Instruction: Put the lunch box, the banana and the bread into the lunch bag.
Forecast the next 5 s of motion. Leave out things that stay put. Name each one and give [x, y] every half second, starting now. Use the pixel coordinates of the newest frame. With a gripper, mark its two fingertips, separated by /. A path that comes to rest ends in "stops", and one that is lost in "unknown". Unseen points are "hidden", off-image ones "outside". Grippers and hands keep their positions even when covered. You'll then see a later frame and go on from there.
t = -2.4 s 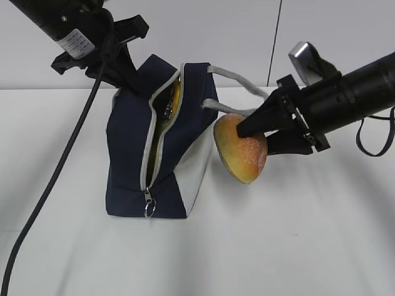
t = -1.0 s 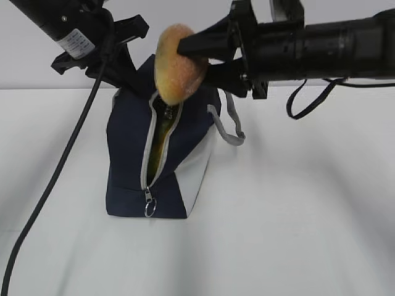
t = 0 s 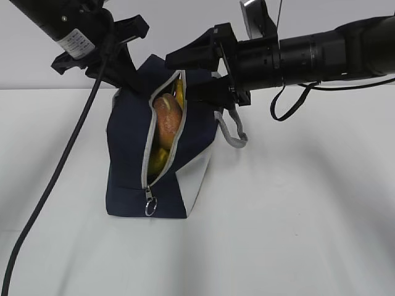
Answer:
bread roll: [167, 121] [162, 124] [157, 127] [160, 128] [180, 130] [203, 130] [213, 126] [210, 124] [211, 126] [209, 127] [207, 126]
navy and white lunch bag: [159, 139] [159, 139] [159, 139] [164, 138] [187, 134] [213, 129] [224, 123] [220, 123] [220, 128] [219, 127] [217, 123]
yellow banana: [167, 131] [167, 130] [168, 129] [172, 129] [192, 131] [215, 129] [225, 123] [218, 122] [216, 124] stops
robot's left gripper: [140, 90]/[140, 90] [140, 90]/[140, 90] [140, 90]/[140, 90] [140, 90]/[140, 90] [145, 87]/[146, 87] [188, 90]/[188, 90] [190, 75]/[190, 75] [191, 75]/[191, 75] [191, 81]/[191, 81] [190, 83]/[190, 83] [186, 80]/[186, 80]
robot's right gripper: [168, 66]/[185, 95] [202, 58]/[215, 82] [209, 82]/[228, 101] [195, 109]/[213, 124] [203, 105]/[203, 105] [237, 88]/[238, 88] [249, 91]/[249, 91] [237, 95]/[237, 95] [234, 104]/[235, 104] [237, 94]/[237, 95] [235, 88]/[235, 88]

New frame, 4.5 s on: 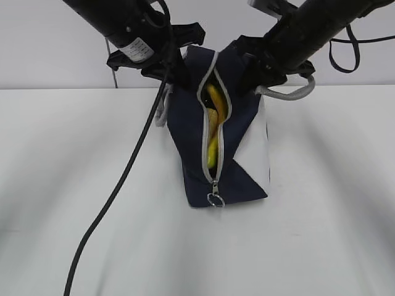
bread roll: [209, 127] [207, 126] [202, 124] [197, 121] [197, 121] hidden hidden hidden hidden hidden hidden
navy and white lunch bag: [219, 126] [217, 123] [213, 123] [209, 122] [207, 121] [213, 122] stops
yellow banana: [215, 126] [214, 124] [211, 122] [209, 119] [204, 117] [213, 115] stops
robot's left gripper: [190, 83]/[190, 83] [186, 79]/[186, 79] [183, 68]/[183, 68] [177, 73]/[177, 73] [170, 75]/[188, 72] [162, 63]/[193, 57] [147, 43]/[180, 38] [140, 57]/[170, 54] [108, 92]/[140, 90] [90, 109]/[121, 109] [93, 103]/[122, 104]
robot's right gripper: [237, 94]/[237, 94] [235, 88]/[235, 88] [234, 89]/[234, 89] [226, 96]/[235, 99] [222, 77]/[240, 83] [240, 54]/[259, 59] [259, 43]/[280, 48] [276, 116]/[296, 119] [258, 181]/[273, 178] [261, 199]/[274, 188] [228, 239]/[233, 217]

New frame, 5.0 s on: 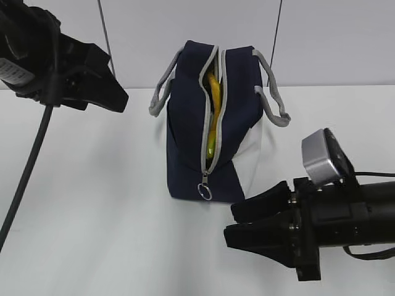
robot's left gripper: [93, 103]/[122, 104] [92, 105]/[121, 106] [92, 109]/[119, 110] stops
robot's right gripper: [232, 239]/[237, 216] [215, 228]/[219, 210] [210, 209]/[216, 193] [213, 210]/[220, 194] [213, 210]/[220, 193] [212, 213]/[218, 198] [206, 211]/[212, 196] [204, 209]/[208, 199] [204, 205]/[206, 198] [211, 199]/[211, 199] [221, 208]/[221, 208]

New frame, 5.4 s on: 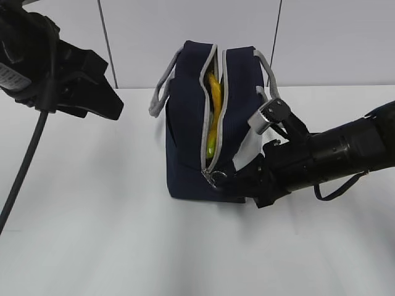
navy and white lunch bag: [213, 122] [214, 121] [214, 118] [212, 114] [210, 106] [209, 108] [210, 112] stops
robot's left gripper: [92, 111]/[118, 112] [92, 111]/[118, 112] [92, 111]/[118, 112] [101, 102]/[125, 104] [107, 94]/[131, 96] [154, 88]/[173, 94] [163, 94]/[181, 102] [164, 96]/[182, 104] [163, 97]/[181, 105] [149, 63]/[169, 72] [150, 75]/[169, 84]
robot's right gripper: [222, 193]/[222, 193] [223, 176]/[223, 176] [215, 138]/[215, 138] [205, 94]/[205, 94] [200, 59]/[200, 59] [201, 57]/[201, 57] [203, 79]/[203, 79] [205, 62]/[205, 62] [204, 47]/[204, 47] [202, 50]/[202, 50] [202, 50]/[202, 50]

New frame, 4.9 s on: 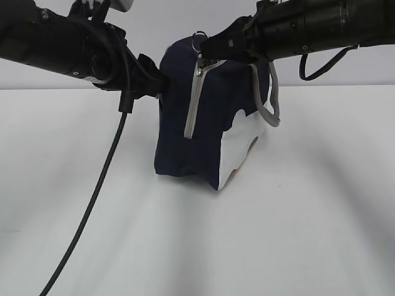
navy and white lunch bag: [210, 112] [210, 112] [210, 112] [211, 111] [212, 109] [210, 111] [210, 118] [211, 124] [212, 129] [211, 131] [208, 134]
robot's left gripper: [150, 75]/[169, 85] [158, 76]/[176, 87] [160, 76]/[175, 82] [171, 83]/[177, 86] [181, 84]/[181, 84] [184, 85]/[184, 85] [195, 95]/[195, 96] [197, 115]/[197, 115] [196, 125]/[196, 125] [195, 131]/[195, 131] [193, 137]/[193, 137]
robot's right gripper: [202, 50]/[202, 50] [202, 51]/[202, 51] [201, 51]/[201, 51] [200, 52]/[200, 52] [200, 45]/[200, 45] [208, 27]/[208, 27] [210, 8]/[210, 8] [216, 23]/[216, 23] [224, 47]/[224, 47] [215, 49]/[215, 49] [215, 41]/[215, 41]

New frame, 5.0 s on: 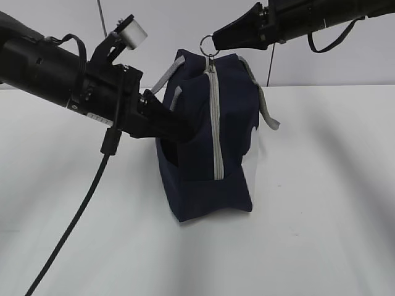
navy and white lunch bag: [208, 134] [208, 140] [207, 146] [208, 149] [209, 147] [208, 147] [207, 148] [207, 148] [208, 147] stops
robot's left gripper: [193, 137]/[193, 137] [192, 143]/[192, 143] [192, 153]/[192, 153] [188, 160]/[188, 160] [190, 120]/[202, 119] [164, 56]/[190, 37] [168, 73]/[190, 59] [177, 74]/[194, 62] [184, 68]/[185, 67] [186, 65]/[187, 64] [186, 65]/[187, 64]
robot's right gripper: [215, 41]/[215, 41] [218, 43]/[218, 43] [212, 31]/[212, 31] [222, 43]/[222, 43] [224, 35]/[224, 35] [224, 40]/[224, 40] [225, 42]/[225, 42] [226, 44]/[226, 44] [226, 44]/[226, 44] [226, 57]/[226, 57] [221, 53]/[221, 53]

